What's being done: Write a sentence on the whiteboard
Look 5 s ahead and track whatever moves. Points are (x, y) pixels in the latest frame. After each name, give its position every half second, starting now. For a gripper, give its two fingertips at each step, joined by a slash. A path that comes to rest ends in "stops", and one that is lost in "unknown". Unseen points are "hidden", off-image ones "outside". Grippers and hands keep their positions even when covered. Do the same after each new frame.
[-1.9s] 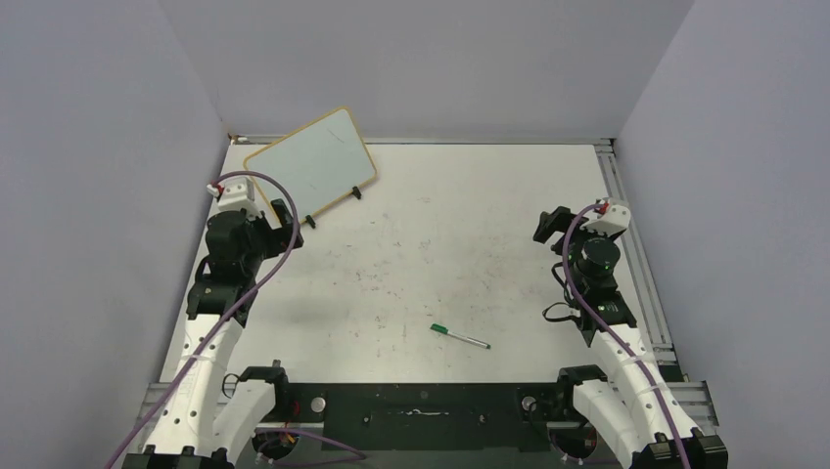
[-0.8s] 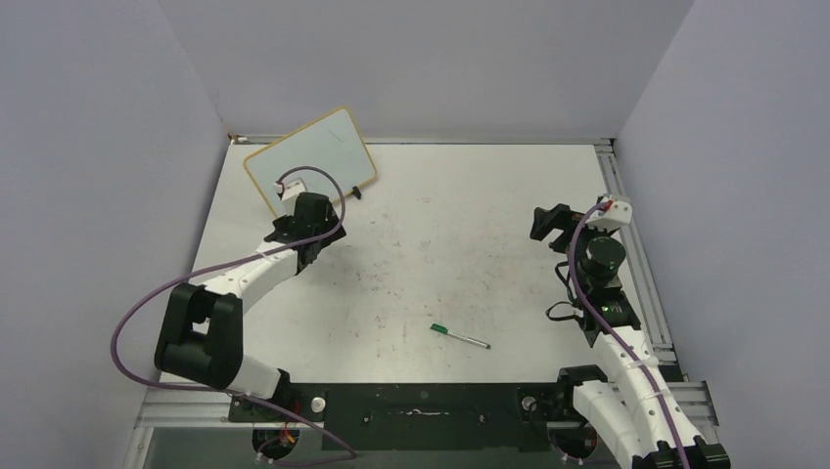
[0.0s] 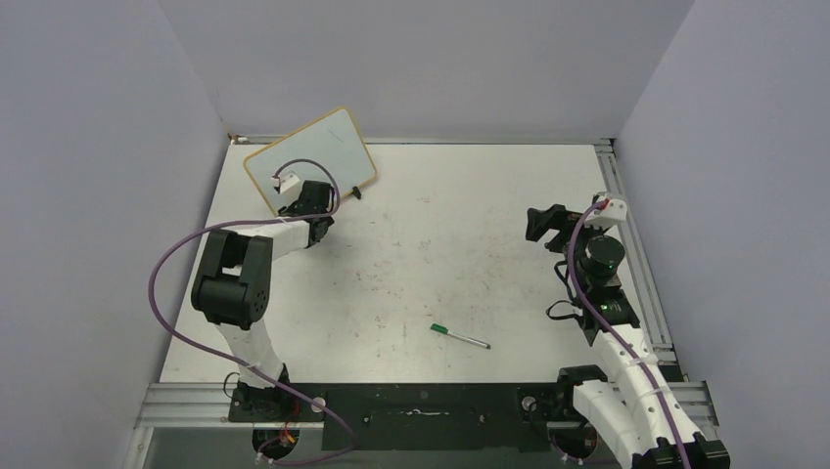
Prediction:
yellow-framed whiteboard: (313, 167) (313, 167) (313, 167) (313, 169) (318, 181) (339, 194) (369, 208) (410, 226) (421, 234) stops
robot's left gripper: (304, 229)/(317, 220) (305, 229)/(316, 223) (309, 226)/(313, 223) (310, 229)/(314, 227) (318, 241)/(322, 239) (332, 254)/(336, 252) (352, 266)/(357, 265) (382, 278)/(386, 278) (386, 290)/(400, 293) (385, 289)/(416, 303) (439, 309)/(450, 339)

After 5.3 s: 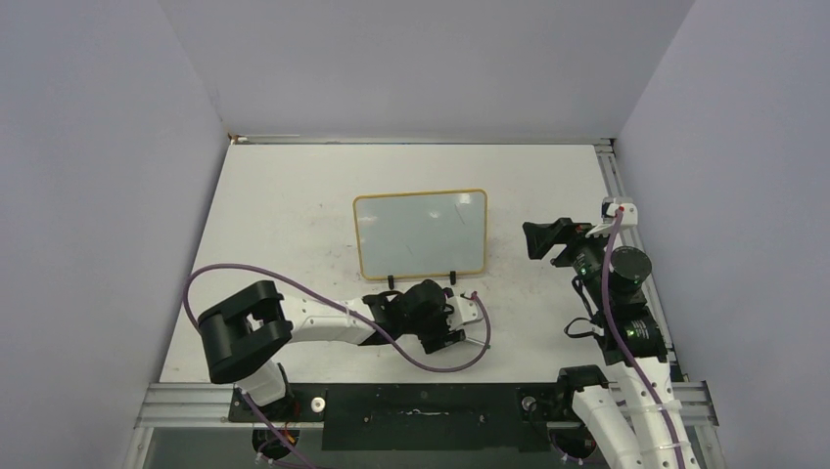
white marker pen: (463, 337) (461, 336) (455, 332) (445, 327) (435, 325) (433, 335) (432, 338) (432, 338) (427, 317) (423, 296) (426, 286)
robot's left gripper: (444, 317)/(451, 340) (441, 324)/(445, 337) (434, 343)/(435, 347) (426, 338)/(427, 342) (418, 328)/(418, 331) (416, 337)/(416, 341) (415, 338)/(415, 342) (415, 338)/(415, 342) (400, 282)/(411, 309) (406, 279)/(407, 295) (404, 286)/(404, 288)
robot's right gripper: (526, 223)/(562, 223) (525, 224)/(561, 224) (521, 230)/(556, 229) (472, 283)/(490, 275) (444, 321)/(447, 313) (434, 331)/(435, 326) (432, 338)/(433, 334) (432, 337)/(433, 335) (432, 314)/(433, 310) (427, 292)/(427, 288) (427, 292)/(427, 288)

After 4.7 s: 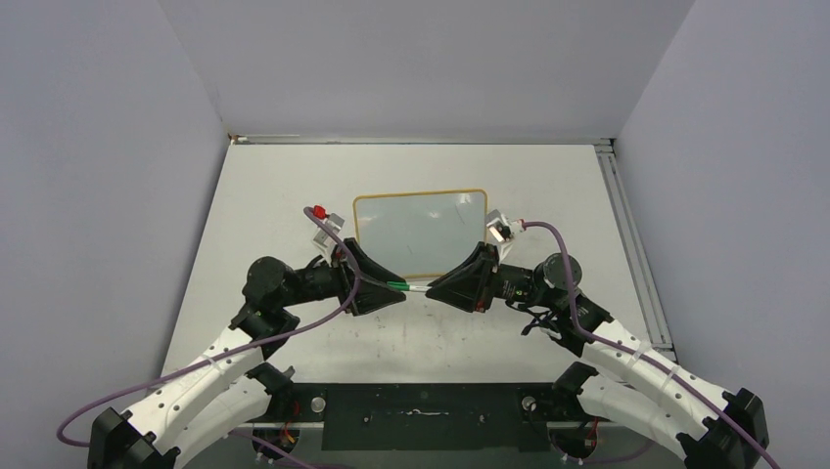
white marker pen: (421, 289) (430, 283) (439, 277) (447, 271) (449, 271) (450, 272) (444, 272) (437, 272) (432, 273) (431, 276) (411, 270)
green marker cap: (398, 286) hidden hidden hidden hidden hidden hidden (338, 310) stops
robot's left gripper: (406, 282)/(405, 293) (403, 286)/(402, 289) (380, 271)/(379, 275) (343, 264)/(347, 264) (338, 300)/(343, 299) (328, 309)/(349, 303) (319, 260)/(351, 254) (340, 208)/(361, 211) (358, 201)/(366, 204) (361, 219)/(365, 220) (361, 221)/(364, 223)
robot's right gripper: (427, 291)/(427, 287) (426, 292)/(427, 288) (446, 282)/(447, 278) (449, 274)/(452, 270) (448, 275)/(451, 272) (447, 275)/(450, 272) (443, 276)/(447, 273) (433, 273)/(437, 269) (429, 274)/(433, 271) (428, 277)/(432, 273) (406, 272)/(410, 268)

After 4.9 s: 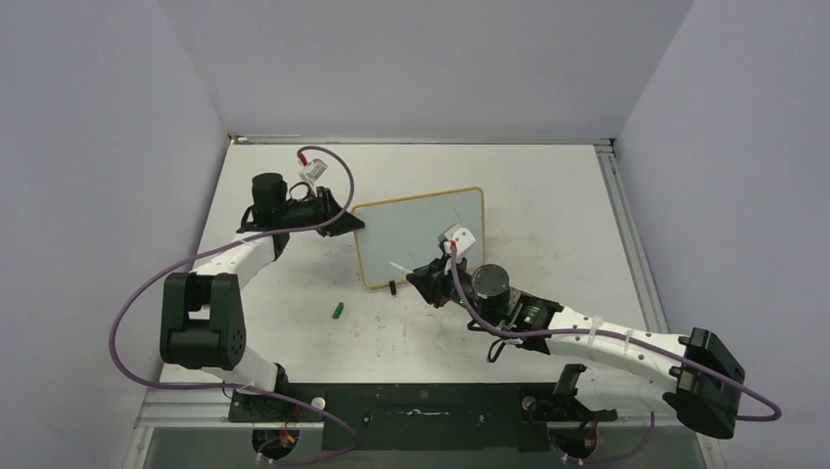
white marker pen: (414, 273) (394, 248) (386, 241) (382, 240) (380, 242) (383, 257) (386, 258) (386, 253) (384, 252) (381, 255) (382, 258)
robot's right gripper: (408, 274)/(413, 271) (388, 247)/(393, 244) (380, 238)/(385, 235) (376, 238)/(381, 235) (375, 240)/(380, 236) (378, 254)/(383, 251) (381, 259)/(386, 256) (380, 248)/(386, 245) (380, 249)/(385, 246) stops

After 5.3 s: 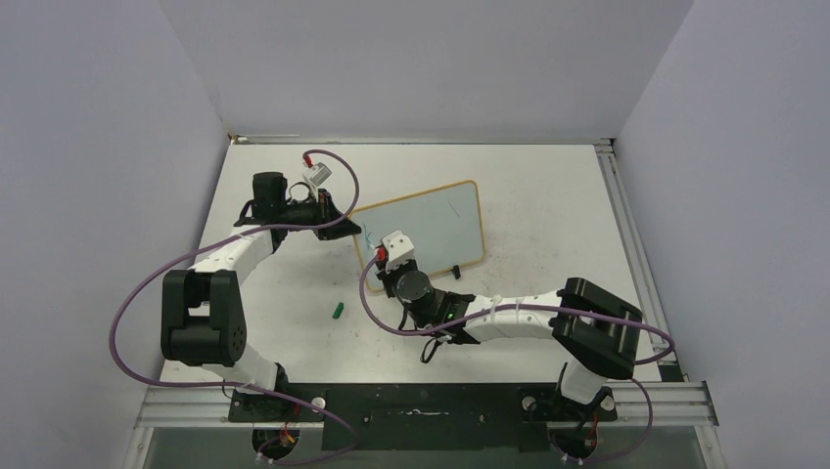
white marker pen: (383, 260) (387, 256) (389, 253) (390, 253) (392, 253) (392, 251) (390, 248) (389, 253) (390, 257) (395, 256) (400, 254)
robot's right gripper: (380, 259)/(386, 256) (385, 257)/(390, 254) (386, 252)/(391, 250) (387, 252)/(392, 249) (388, 251)/(394, 248) (388, 249)/(394, 246) (387, 245)/(392, 242) (385, 252)/(390, 249) (387, 256)/(392, 254) (394, 257)/(400, 254) (396, 253)/(401, 250)

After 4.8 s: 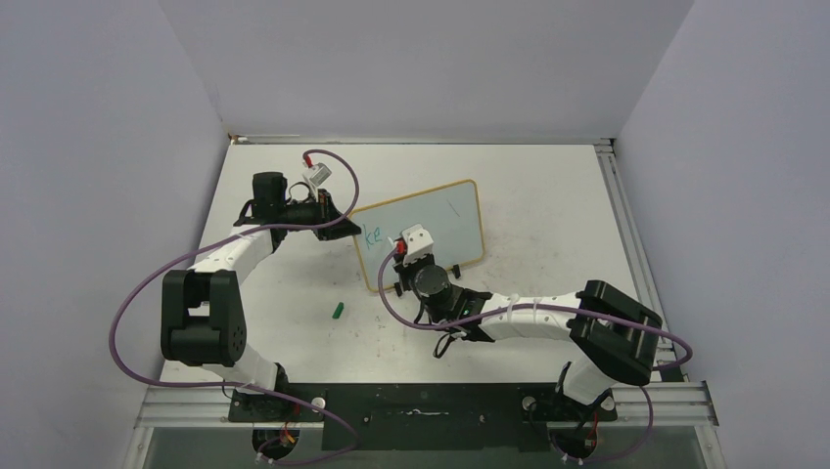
robot's right gripper: (397, 253)/(402, 250) (395, 251)/(401, 248) (398, 249)/(403, 246) (394, 241)/(400, 238) (392, 249)/(397, 247) (395, 254)/(400, 251) (401, 254)/(407, 251) (407, 250)/(412, 248) (401, 241)/(407, 239) (401, 248)/(406, 246) (403, 270)/(409, 267)

